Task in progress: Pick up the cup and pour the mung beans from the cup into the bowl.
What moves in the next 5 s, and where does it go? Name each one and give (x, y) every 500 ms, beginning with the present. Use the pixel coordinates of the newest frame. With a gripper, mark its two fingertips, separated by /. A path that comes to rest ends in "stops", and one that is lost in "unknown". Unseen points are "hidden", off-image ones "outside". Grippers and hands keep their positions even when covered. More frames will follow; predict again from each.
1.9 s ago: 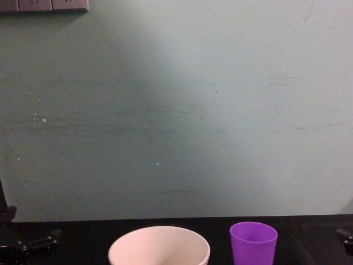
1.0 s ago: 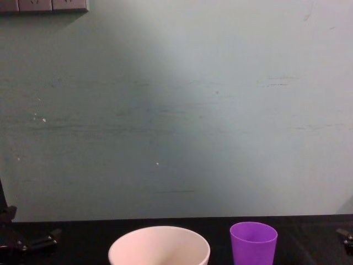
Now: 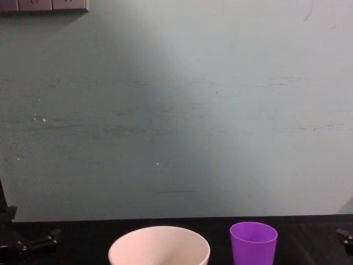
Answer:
purple plastic cup: (253, 256) (253, 256) (253, 256) (253, 256) (253, 256) (253, 256) (253, 255) (252, 245) (259, 206) (261, 199) (261, 200)
robot's right gripper: (340, 235)/outside (331, 254)/outside outside/(320, 241) (254, 264)/(286, 240) (239, 259)/(270, 237) (232, 259)/(263, 238) (229, 257)/(258, 237) (230, 243)/(253, 227) (237, 202)/(260, 189) (239, 193)/(262, 180) (239, 194)/(262, 182)

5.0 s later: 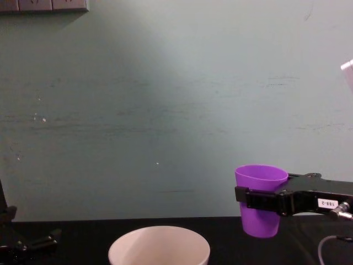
purple plastic cup: (261, 200) (261, 200) (261, 200) (261, 200) (261, 200) (261, 200) (261, 200) (261, 200) (261, 200) (261, 200) (234, 203)
robot's right gripper: (239, 194)/(262, 182) (238, 195)/(261, 182) (238, 195)/(261, 182) (238, 195)/(261, 182) (238, 194)/(261, 182) (238, 194)/(261, 182) (238, 195)/(261, 182) (238, 194)/(261, 182) (238, 194)/(261, 182) (238, 195)/(261, 181) (215, 202)/(236, 181)

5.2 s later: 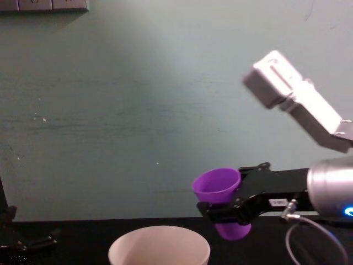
purple plastic cup: (223, 204) (211, 204) (201, 207) (193, 210) (189, 212) (184, 215) (183, 215) (182, 214) (182, 213) stops
robot's right gripper: (203, 209)/(222, 183) (193, 219)/(205, 183) (187, 225)/(192, 186) (183, 229)/(182, 190) (181, 230)/(176, 191) (181, 235)/(171, 196) (182, 233)/(169, 195) (181, 233)/(168, 195) stops

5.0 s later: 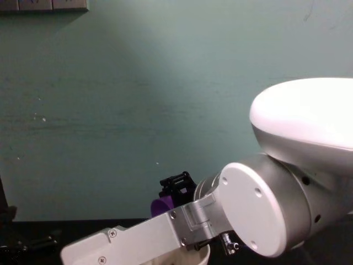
purple plastic cup: (181, 210) (180, 208) (180, 205) (180, 202) (179, 200) (178, 198) (176, 194) (185, 182) (211, 186) (241, 193) (253, 210)
robot's right gripper: (182, 231)/(166, 194) (181, 230)/(165, 193) (182, 228)/(164, 192) (182, 223)/(162, 188) (181, 219)/(160, 185) (182, 217)/(160, 183) (181, 213)/(156, 183) (175, 201)/(166, 161) (200, 181)/(216, 145) (229, 178)/(255, 159) (231, 213)/(256, 202)

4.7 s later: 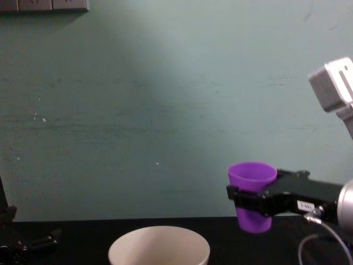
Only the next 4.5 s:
purple plastic cup: (253, 197) (254, 218) (255, 240) (256, 254) stops
robot's right gripper: (231, 193)/(256, 179) (232, 221)/(257, 211) (233, 237)/(257, 225) (232, 241)/(262, 225) (232, 221)/(266, 204) (257, 167)/(294, 154) (291, 200)/(329, 188) (299, 216)/(337, 205) stops

